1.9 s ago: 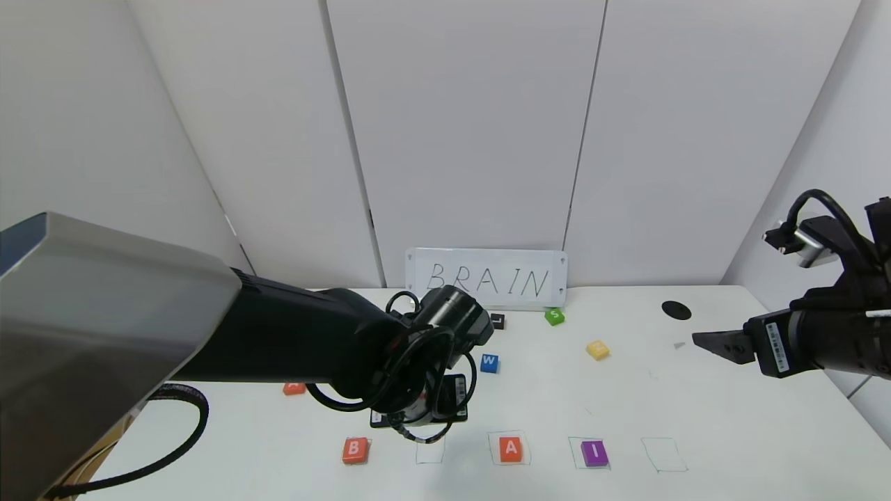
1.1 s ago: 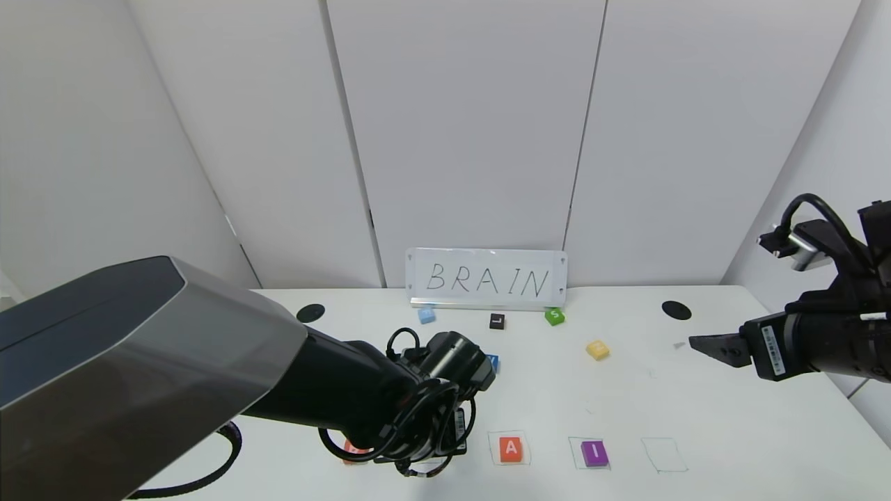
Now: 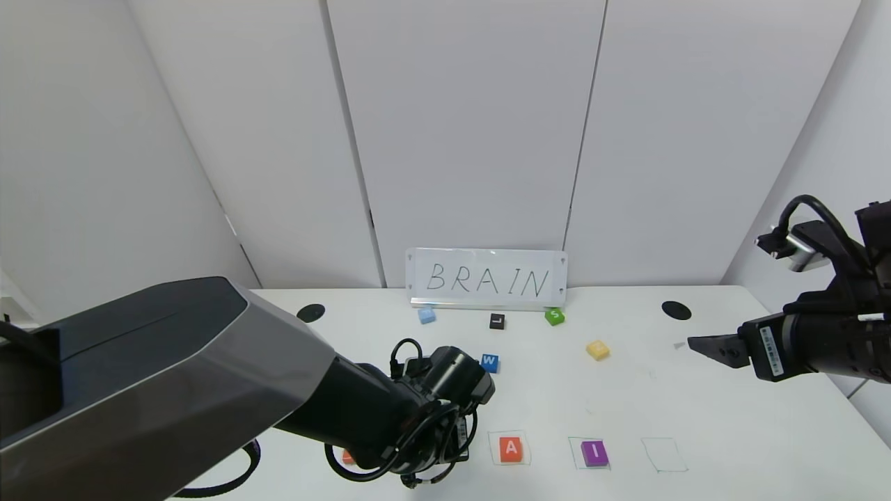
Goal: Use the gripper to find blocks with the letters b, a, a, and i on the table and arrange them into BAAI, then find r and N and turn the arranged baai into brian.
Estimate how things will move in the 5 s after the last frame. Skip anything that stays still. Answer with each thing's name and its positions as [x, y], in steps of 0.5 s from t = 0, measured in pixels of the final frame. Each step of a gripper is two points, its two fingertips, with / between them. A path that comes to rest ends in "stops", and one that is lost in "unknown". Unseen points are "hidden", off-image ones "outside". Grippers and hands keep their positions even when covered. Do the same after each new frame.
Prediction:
robot's left gripper: [424, 448]/[441, 446] [423, 450]/[440, 448] [421, 452]/[439, 451] [408, 453]/[452, 449] [405, 437]/[462, 431] [390, 399]/[454, 396] [349, 349]/[418, 347] [292, 322]/[365, 318] [266, 306]/[340, 300] [252, 320]/[324, 324] [233, 316]/[306, 321]
robot's right gripper: [700, 348]/[775, 330] [699, 349]/[775, 331] [699, 349]/[775, 331] [699, 350]/[774, 332] [697, 352]/[772, 333] [697, 351]/[774, 332] [692, 354]/[767, 334] [676, 352]/[749, 336] [658, 354]/[731, 341] [641, 348]/[708, 335] [625, 356]/[683, 341]

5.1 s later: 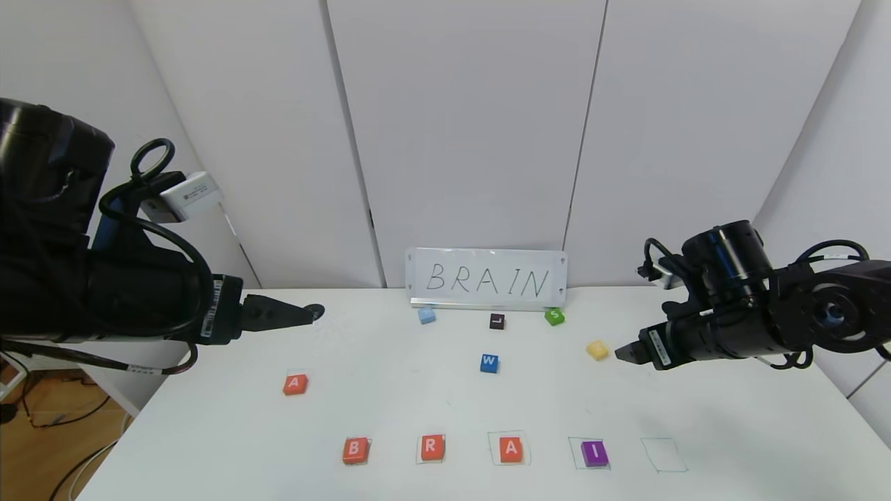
robot's left gripper: [234, 314]/[307, 319] [236, 316]/[308, 321] [236, 316]/[308, 322] [236, 316]/[308, 322] [236, 316]/[309, 322] [210, 300]/[284, 302] [210, 301]/[285, 303] [212, 302]/[286, 305] [214, 304]/[288, 307] stops
robot's right gripper: [622, 355]/[678, 338] [615, 346]/[664, 331] [614, 347]/[663, 332] [615, 347]/[663, 332] [614, 347]/[663, 332] [591, 357]/[633, 339] [586, 367]/[628, 348] [578, 357]/[620, 341] [573, 358]/[614, 342] stops

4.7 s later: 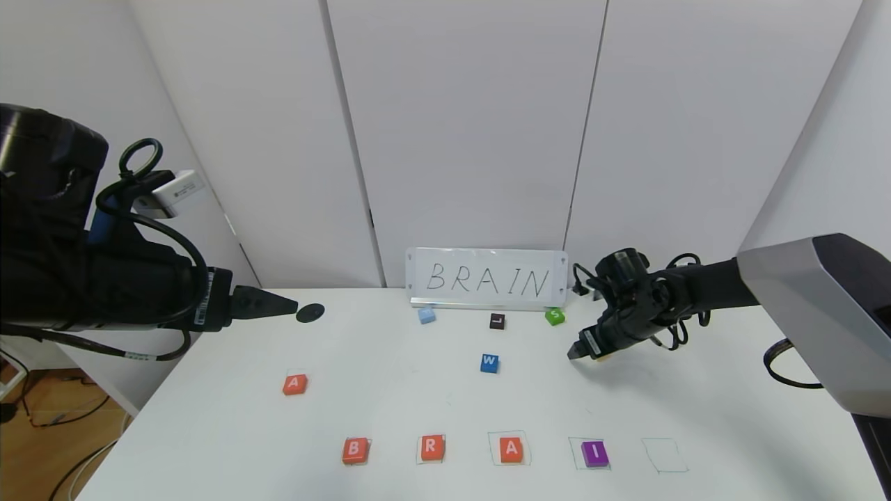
yellow N block: [597, 351] hidden hidden hidden hidden [621, 362] [657, 374] [681, 399] [693, 419] [704, 438] [714, 454]
robot's left gripper: [218, 305]/[291, 309] [220, 307]/[293, 310] [221, 307]/[294, 311] [221, 307]/[294, 312] [221, 307]/[294, 312] [221, 307]/[294, 313] [225, 311]/[299, 318] [229, 317]/[303, 326] [236, 324]/[310, 335] [245, 321]/[318, 335] [254, 326]/[326, 341]
robot's right gripper: [570, 359]/[612, 344] [571, 360]/[612, 346] [581, 357]/[603, 350] [587, 356]/[599, 352] [588, 357]/[600, 353] [619, 367]/[631, 361] [659, 380]/[670, 372] [685, 416]/[691, 402] [698, 452]/[699, 433] [706, 478]/[701, 456] [725, 475]/[716, 453]

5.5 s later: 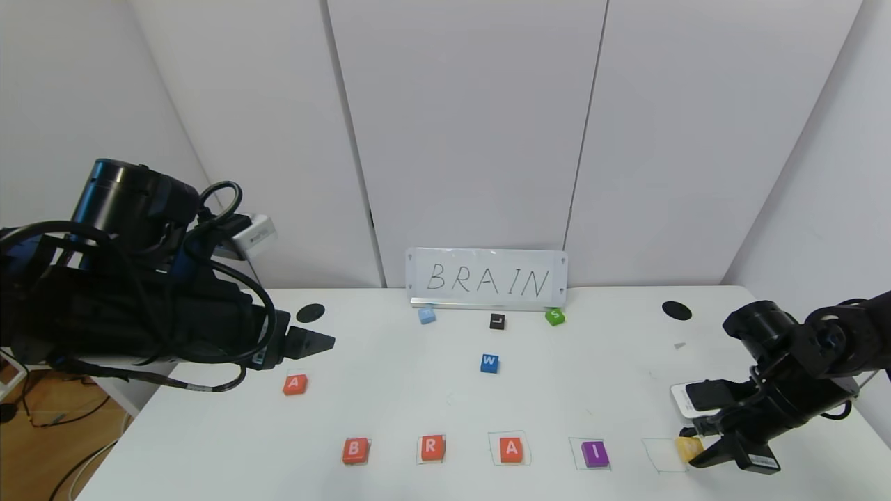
yellow N block: [689, 448] [678, 450] [672, 454] [671, 455] stops
robot's left gripper: [255, 328]/[327, 344] [261, 331]/[332, 348] [265, 334]/[335, 352] [266, 334]/[336, 353] [272, 338]/[341, 358] [274, 339]/[343, 359] [275, 339]/[344, 360] [268, 335]/[338, 354] [258, 327]/[330, 345] [234, 317]/[311, 332] [95, 301]/[196, 307]
robot's right gripper: [702, 469]/[692, 448] [688, 471]/[679, 450] [683, 476]/[674, 455] [682, 476]/[673, 455] [674, 474]/[665, 454] [678, 485]/[660, 443] [687, 494]/[660, 432] [685, 475]/[668, 407] [670, 434]/[685, 383] [700, 357]/[759, 336] [787, 267]/[880, 256]

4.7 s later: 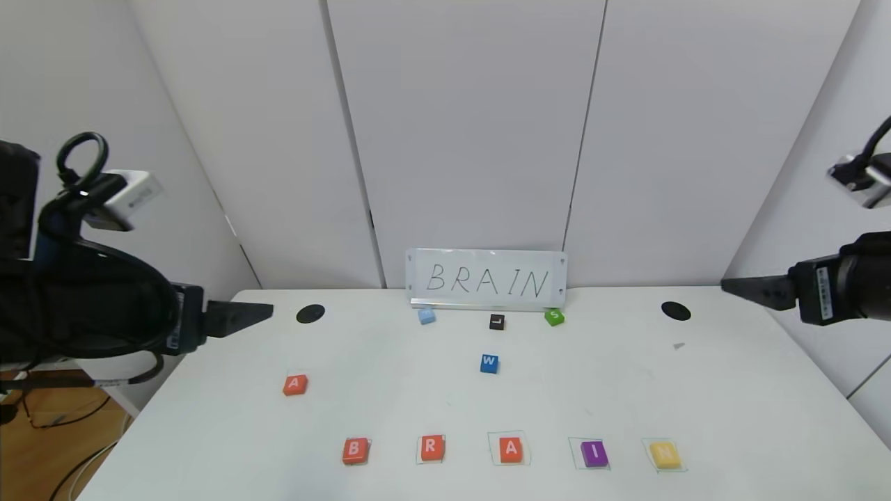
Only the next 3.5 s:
robot's left gripper: [166, 301]/[254, 310] [30, 288]/[135, 292] outside outside outside outside outside outside
robot's right gripper: [739, 283]/[819, 269] [851, 249]/outside outside stops

